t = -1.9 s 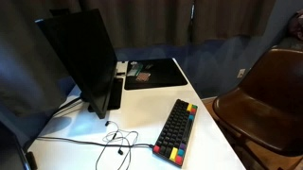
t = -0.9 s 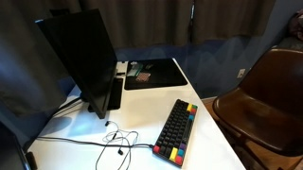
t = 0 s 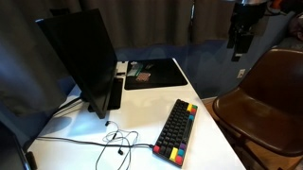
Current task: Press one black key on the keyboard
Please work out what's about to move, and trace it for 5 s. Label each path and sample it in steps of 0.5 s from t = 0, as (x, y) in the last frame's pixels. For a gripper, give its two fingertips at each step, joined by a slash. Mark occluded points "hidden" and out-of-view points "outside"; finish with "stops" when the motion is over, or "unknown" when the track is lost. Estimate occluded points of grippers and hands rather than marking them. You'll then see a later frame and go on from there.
gripper: (230, 47)/(234, 59) (214, 62)/(220, 75) (214, 61)/(220, 74) (203, 69)/(208, 82) (189, 84)/(194, 98) (183, 95)/(185, 103) (182, 103)/(182, 103) (182, 107)/(182, 107) (180, 110)/(180, 110) stops

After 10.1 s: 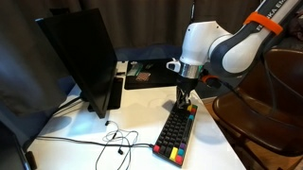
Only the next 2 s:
gripper: (179, 111)/(179, 111) (178, 110)/(178, 110) (176, 105)/(177, 106) (176, 95)/(179, 102) (177, 75)/(181, 87)

